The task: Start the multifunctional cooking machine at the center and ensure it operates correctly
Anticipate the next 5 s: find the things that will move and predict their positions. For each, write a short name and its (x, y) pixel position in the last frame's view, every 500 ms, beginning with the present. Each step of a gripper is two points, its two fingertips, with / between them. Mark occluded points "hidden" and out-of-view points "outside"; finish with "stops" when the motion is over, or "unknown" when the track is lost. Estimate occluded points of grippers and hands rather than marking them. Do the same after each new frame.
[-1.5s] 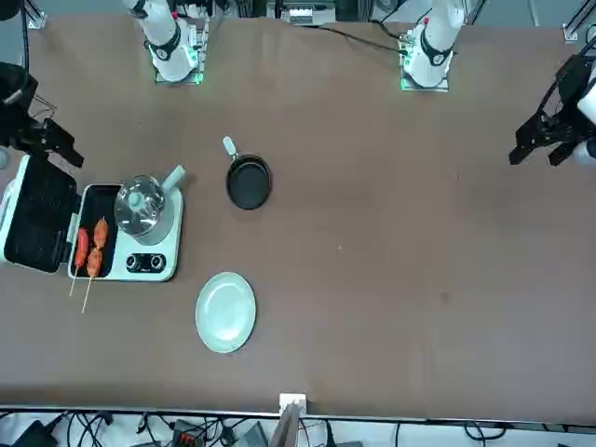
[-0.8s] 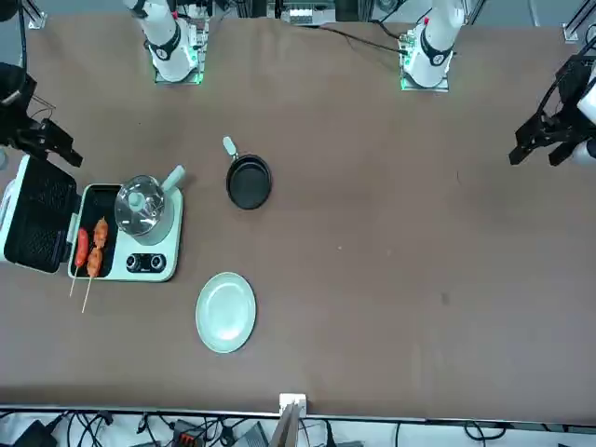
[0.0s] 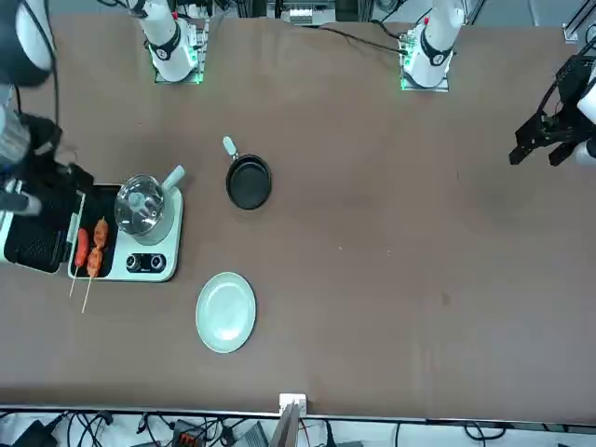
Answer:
left gripper: (92, 189)/(61, 186) (117, 213)/(88, 211) (142, 237)/(114, 236) (158, 254)/(133, 253) (163, 258)/(139, 258) (164, 259)/(141, 259) (165, 259)/(143, 259) (166, 260)/(146, 260) stops

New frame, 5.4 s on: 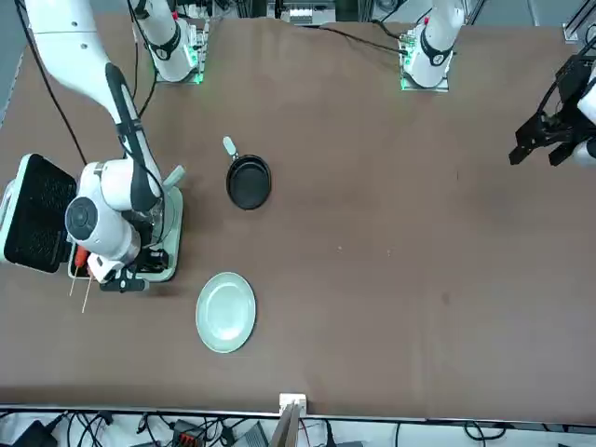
left gripper: (167, 263)/(150, 263) (164, 263)/(152, 263) (164, 262)/(152, 263) (163, 260)/(152, 264) (163, 259)/(152, 266) (162, 258)/(153, 267) (160, 259)/(152, 269) (160, 255)/(149, 269) (155, 251)/(141, 263) (143, 253)/(128, 255) (130, 246)/(112, 243)

